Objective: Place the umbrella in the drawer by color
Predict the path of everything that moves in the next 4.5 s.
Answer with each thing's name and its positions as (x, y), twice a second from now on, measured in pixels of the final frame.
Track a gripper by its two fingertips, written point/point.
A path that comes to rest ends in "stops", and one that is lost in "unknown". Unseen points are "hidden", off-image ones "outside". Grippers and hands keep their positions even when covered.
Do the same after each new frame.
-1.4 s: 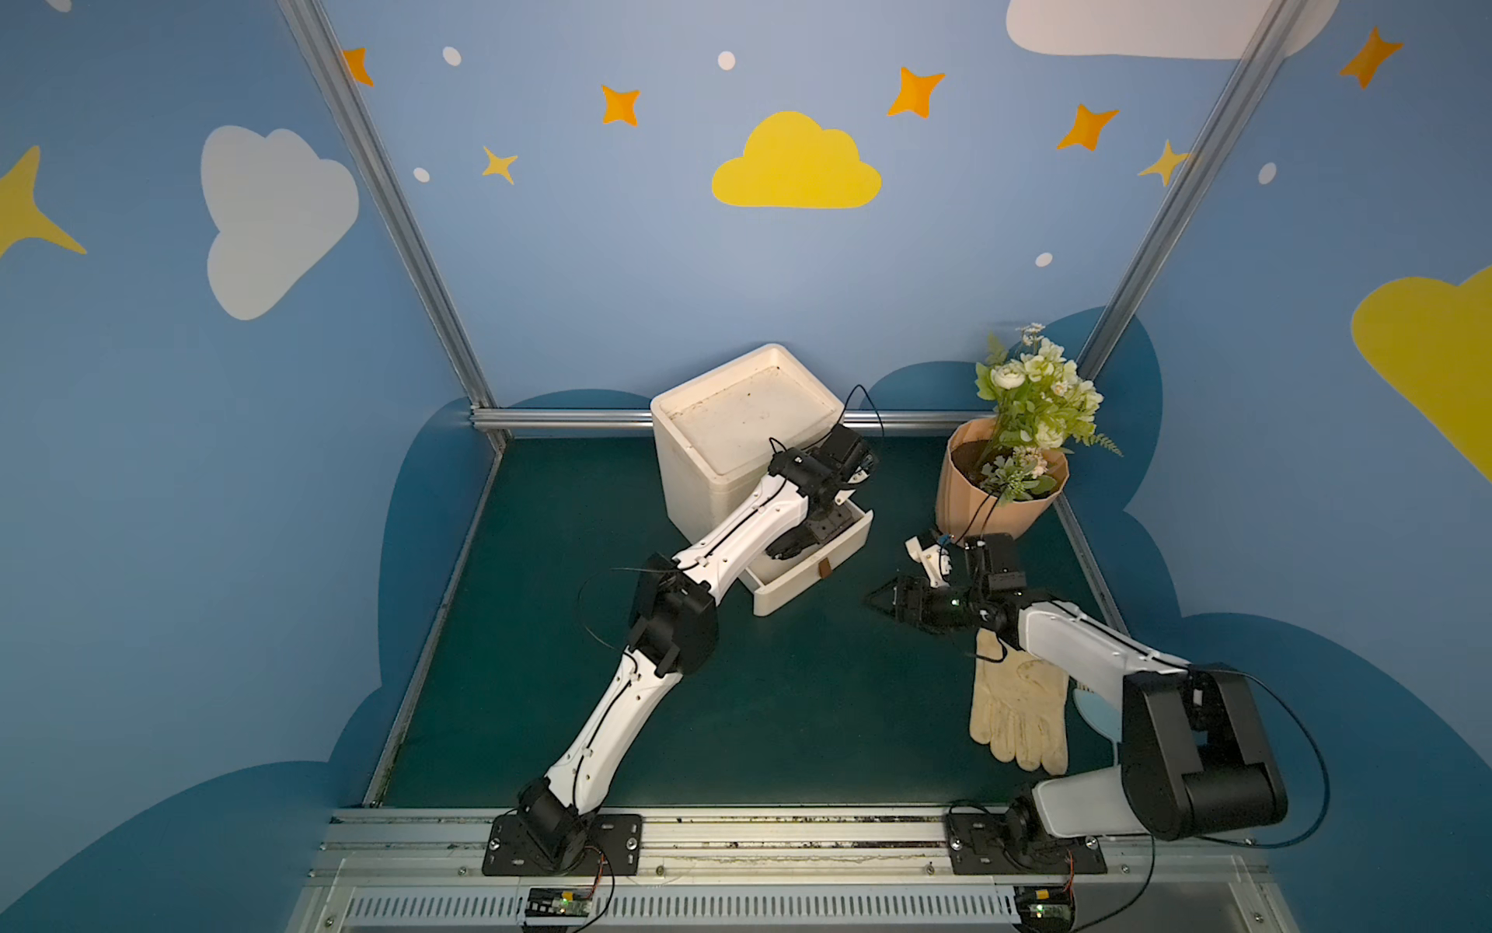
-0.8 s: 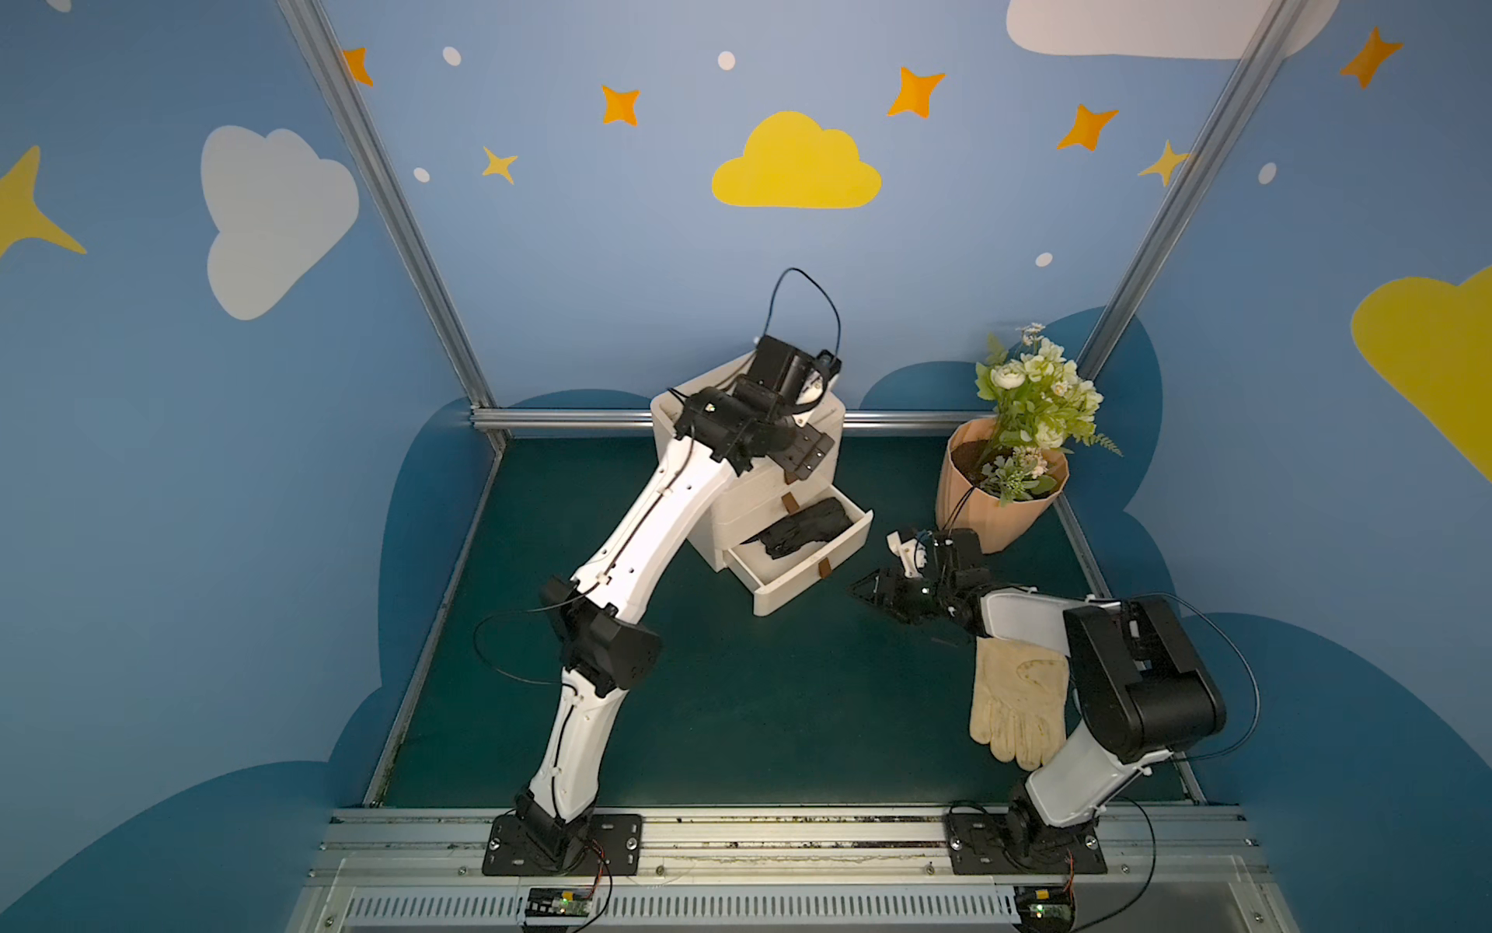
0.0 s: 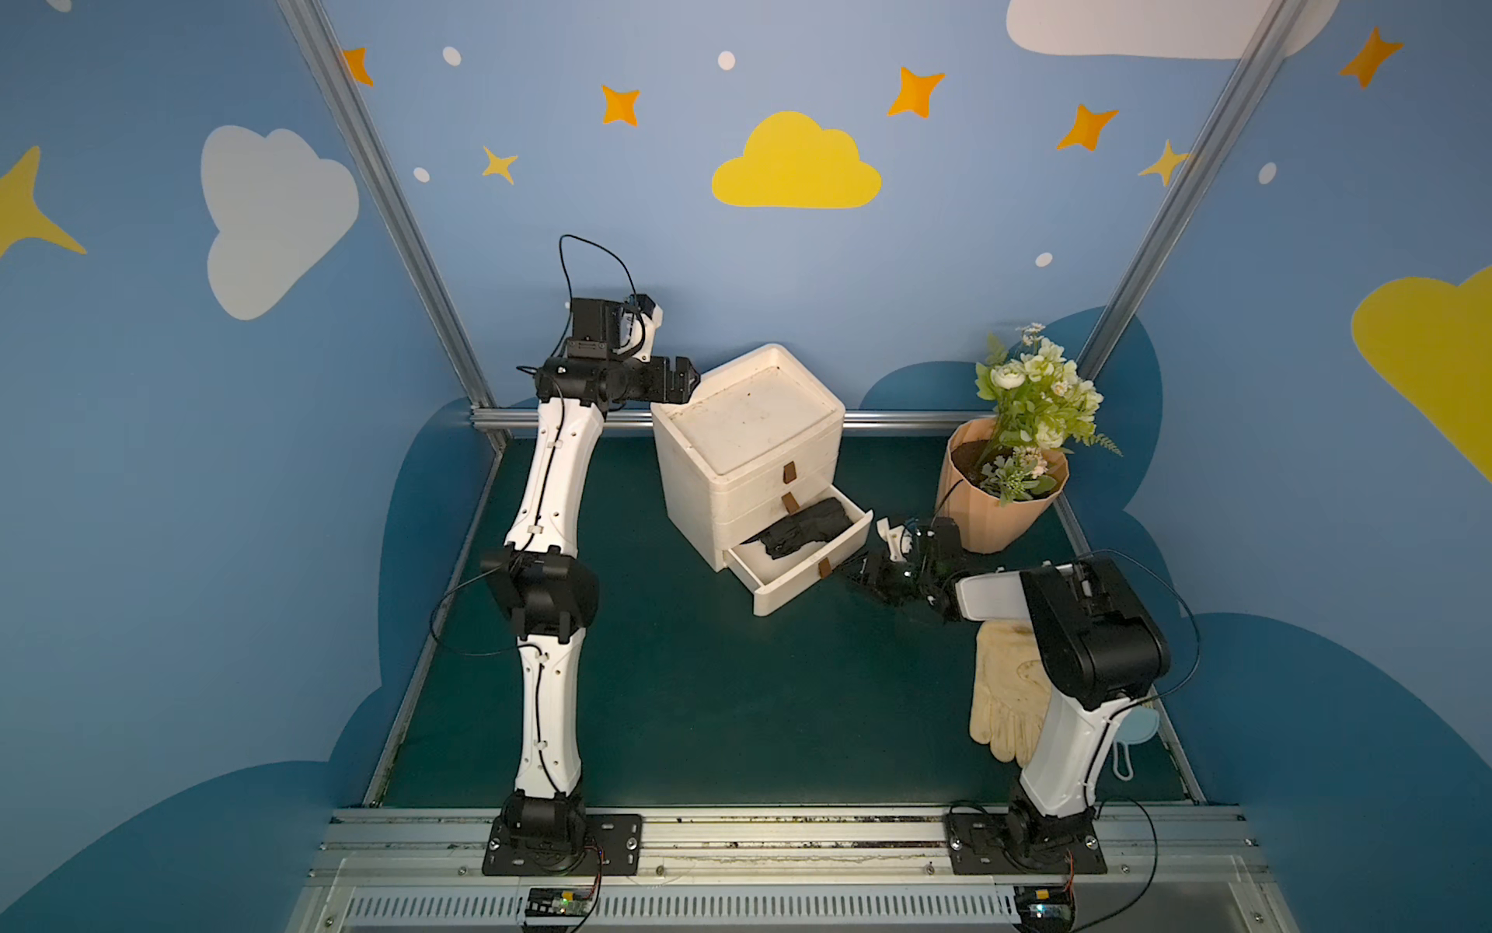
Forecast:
black folded umbrella: (802, 529) (797, 522) (779, 508) hidden hidden hidden hidden hidden hidden hidden
white drawer with brown tab: (800, 548) (793, 541) (772, 523) (762, 515) stops
left gripper: (692, 394)/(697, 373) (711, 401)/(713, 390) (711, 401)/(713, 390) (706, 398)/(710, 383) (678, 401)/(684, 373) (637, 506)/(638, 474) (623, 601)/(619, 572) (631, 620)/(629, 595) (642, 618)/(642, 594) (634, 600)/(632, 575)
right gripper: (846, 585)/(851, 574) (823, 562)/(828, 553) (803, 537)/(808, 527) (804, 528)/(809, 517) (861, 542)/(866, 525) (938, 577)/(941, 551) (958, 609)/(961, 583) (947, 599)/(947, 573) stops

